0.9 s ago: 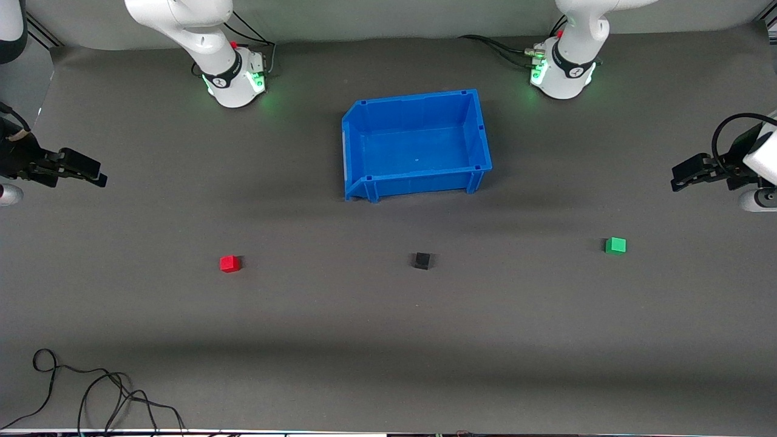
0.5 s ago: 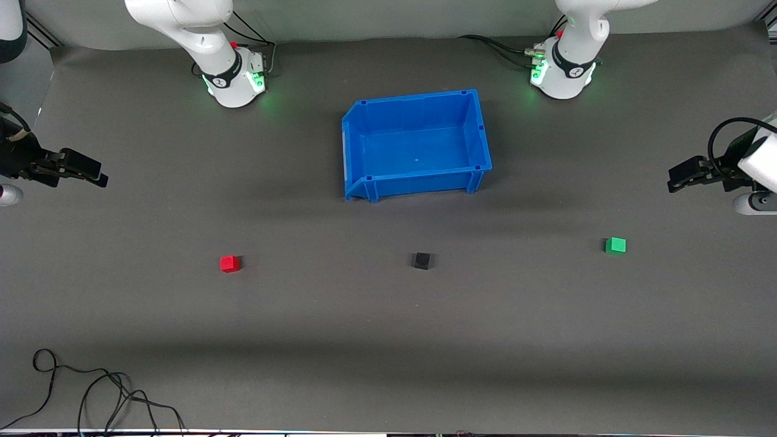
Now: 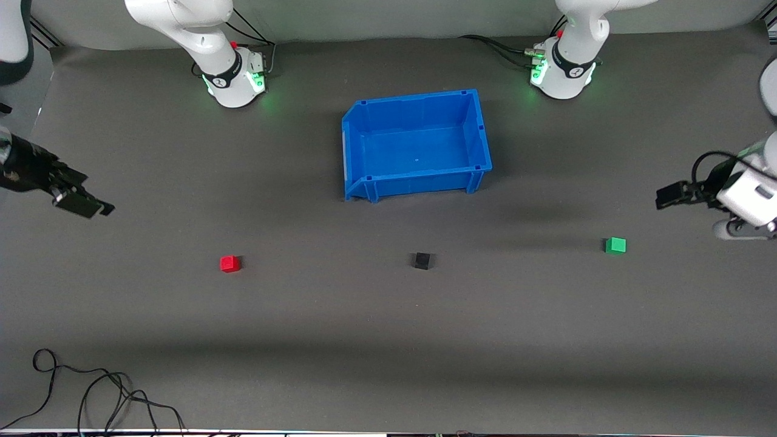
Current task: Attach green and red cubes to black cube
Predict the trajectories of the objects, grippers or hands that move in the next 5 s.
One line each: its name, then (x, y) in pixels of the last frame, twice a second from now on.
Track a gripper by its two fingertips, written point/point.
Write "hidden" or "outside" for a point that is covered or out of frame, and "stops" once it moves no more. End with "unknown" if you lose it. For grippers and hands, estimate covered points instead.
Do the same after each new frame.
red cube: (229, 263) (229, 263) (229, 263) (229, 263) (234, 268) (239, 273) (293, 278) (367, 274) (396, 267) (407, 258) (408, 258)
green cube: (616, 245) (616, 245) (616, 245) (616, 245) (609, 250) (601, 255) (558, 262) (488, 262) (453, 260) (438, 258) (435, 259)
robot's left gripper: (659, 206)/(706, 204) (641, 237)/(679, 233) (598, 245)/(631, 248) (594, 246)/(620, 250) (602, 250)/(615, 253) (610, 256)/(623, 255) (554, 273)/(563, 265) (484, 278)/(488, 266) (460, 274)/(460, 261) (442, 265)/(440, 253) (440, 269)/(439, 253)
robot's right gripper: (86, 182)/(110, 210) (158, 216)/(164, 254) (206, 244)/(205, 278) (222, 251)/(222, 282) (227, 260)/(227, 275) (228, 266)/(228, 279) (289, 272)/(288, 287) (375, 268)/(372, 282) (401, 259)/(397, 273) (407, 252)/(405, 265) (406, 253)/(404, 266)

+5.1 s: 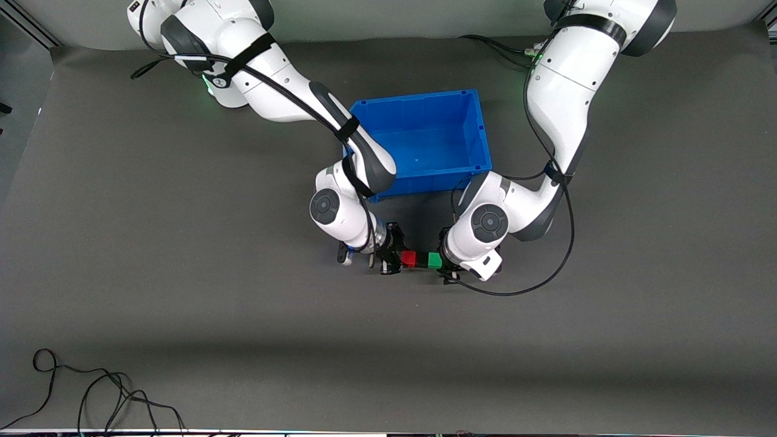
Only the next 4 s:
robot's left gripper: (442, 275)/(439, 252) (508, 307)/(506, 272) (555, 298)/(571, 266) (604, 258)/(637, 240) (640, 216)/(682, 208) (653, 206)/(699, 200) (653, 211)/(700, 205) (652, 211)/(699, 206) (660, 213)/(708, 208)
robot's right gripper: (406, 252)/(404, 266) (398, 248)/(399, 279) (320, 241)/(333, 275) (191, 221)/(223, 245) (89, 211)/(131, 218) (52, 193)/(98, 194) stops

